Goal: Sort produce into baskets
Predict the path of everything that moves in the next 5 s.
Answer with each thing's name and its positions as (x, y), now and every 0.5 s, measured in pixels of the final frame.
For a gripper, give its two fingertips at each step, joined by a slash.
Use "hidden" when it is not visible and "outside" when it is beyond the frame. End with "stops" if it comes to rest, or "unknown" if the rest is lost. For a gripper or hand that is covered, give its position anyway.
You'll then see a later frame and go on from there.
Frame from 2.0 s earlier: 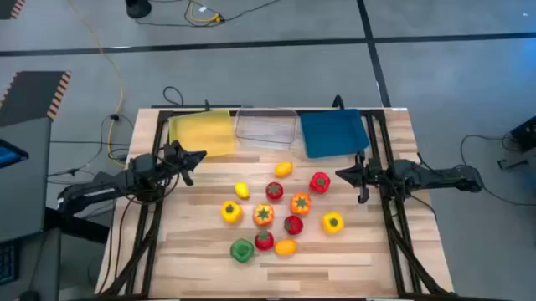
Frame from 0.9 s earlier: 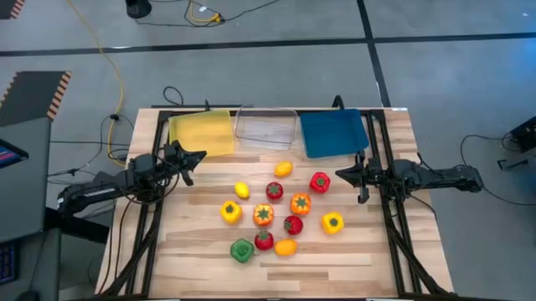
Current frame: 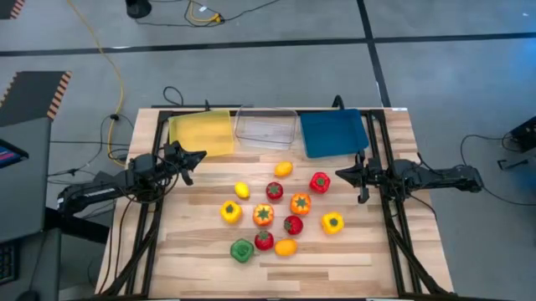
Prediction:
robot's left gripper: (207, 153)/(207, 153) (204, 148)/(205, 150) (201, 142)/(206, 151) (198, 138)/(200, 148) (221, 135)/(227, 147) (249, 156)/(250, 172) (245, 177)/(241, 192) (245, 181)/(241, 195) (245, 184)/(241, 195) (243, 177)/(240, 187) (225, 151)/(223, 160)

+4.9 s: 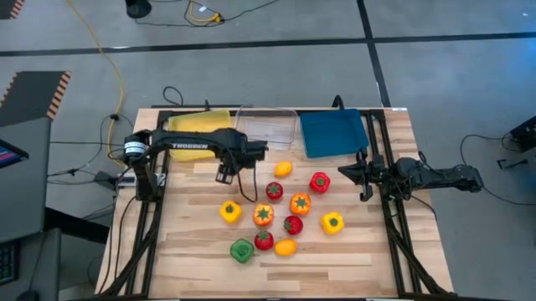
robot's left gripper: (231, 155)/(228, 165) (213, 136)/(212, 146) (209, 121)/(208, 134) (211, 124)/(211, 137) (219, 125)/(223, 138) (229, 123)/(233, 136) (233, 135)/(237, 148) (240, 147)/(243, 160) stops
robot's right gripper: (338, 169)/(338, 168) (338, 169)/(338, 168) (338, 169)/(338, 168) (339, 169)/(338, 166) (341, 172)/(339, 161) (343, 172)/(341, 158) (339, 167)/(340, 152) (324, 172)/(328, 157) (317, 176)/(322, 162) (313, 181)/(318, 167) (313, 185)/(317, 171)

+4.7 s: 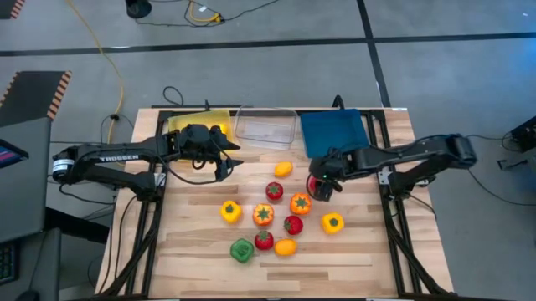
red bell pepper: (319, 182) (319, 182) (319, 182) (319, 182) (319, 183) (319, 182) (319, 183) (321, 185) (323, 173) (324, 144) (328, 126)
robot's right gripper: (312, 183)/(318, 169) (313, 185)/(317, 171) (313, 185)/(317, 170) (313, 188)/(317, 168) (316, 189)/(320, 169) (316, 188)/(320, 168) (314, 190)/(318, 171) (315, 190)/(319, 172) (318, 183)/(322, 166) (313, 147)/(322, 131) (320, 128)/(331, 114)

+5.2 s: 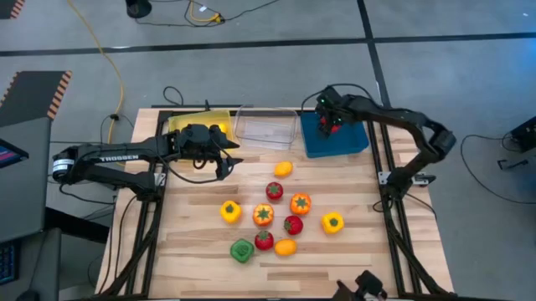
robot's left gripper: (240, 147)/(243, 159) (240, 146)/(243, 159) (239, 146)/(243, 158) (239, 146)/(243, 158) (243, 142)/(246, 154) (256, 145)/(259, 159) (280, 152)/(285, 164) (286, 162)/(291, 173) (282, 160)/(288, 171) (281, 164)/(286, 175) (285, 163)/(288, 172)
robot's right gripper: (321, 127)/(332, 114) (324, 131)/(335, 119) (324, 132)/(336, 119) (327, 132)/(339, 118) (326, 123)/(338, 108) (321, 118)/(335, 102) (313, 133)/(323, 114) (316, 148)/(325, 128) (316, 164)/(322, 141) (316, 170)/(321, 146) (316, 170)/(321, 146)

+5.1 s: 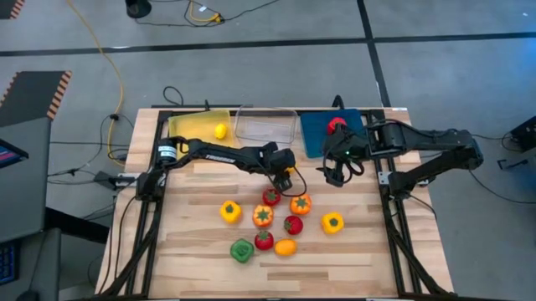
orange-yellow lemon: (286, 169) (265, 154) (253, 145) hidden hidden (205, 144) stops
robot's left gripper: (285, 163)/(288, 171) (269, 153)/(270, 163) (230, 134)/(233, 143) (211, 129)/(214, 138) (208, 128)/(212, 138) (207, 124)/(213, 136) (207, 124)/(214, 136) (210, 125)/(218, 137) stops
robot's right gripper: (316, 170)/(321, 146) (316, 170)/(321, 146) (316, 170)/(321, 146) (316, 170)/(321, 146) (316, 170)/(321, 146) (317, 170)/(321, 147) (333, 199)/(330, 177) (334, 221)/(330, 197) (334, 235)/(327, 213) (342, 227)/(337, 206) (330, 225)/(342, 207)

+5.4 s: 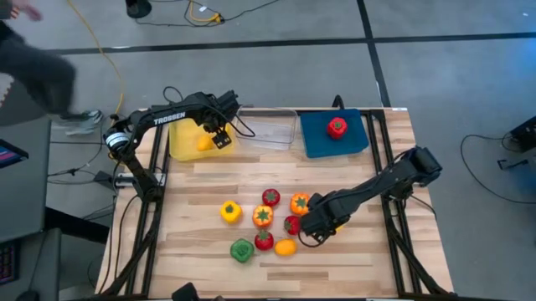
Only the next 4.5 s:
yellow bell pepper: (333, 222) (334, 223) (335, 223) (336, 223) (336, 220) (336, 212) (341, 196) (343, 189) stops
robot's left gripper: (213, 125)/(220, 137) (214, 125)/(221, 137) (216, 126)/(222, 138) (216, 126)/(223, 138) (219, 124)/(226, 136) (219, 124)/(226, 136) (219, 117)/(226, 130) (221, 118)/(228, 130) (223, 120)/(230, 133) (231, 128)/(236, 141)
robot's right gripper: (325, 227)/(339, 211) (327, 226)/(341, 211) (329, 227)/(342, 212) (328, 227)/(340, 213) (327, 225)/(339, 212) (327, 214)/(338, 201) (323, 194)/(334, 180) (327, 190)/(336, 176) stops

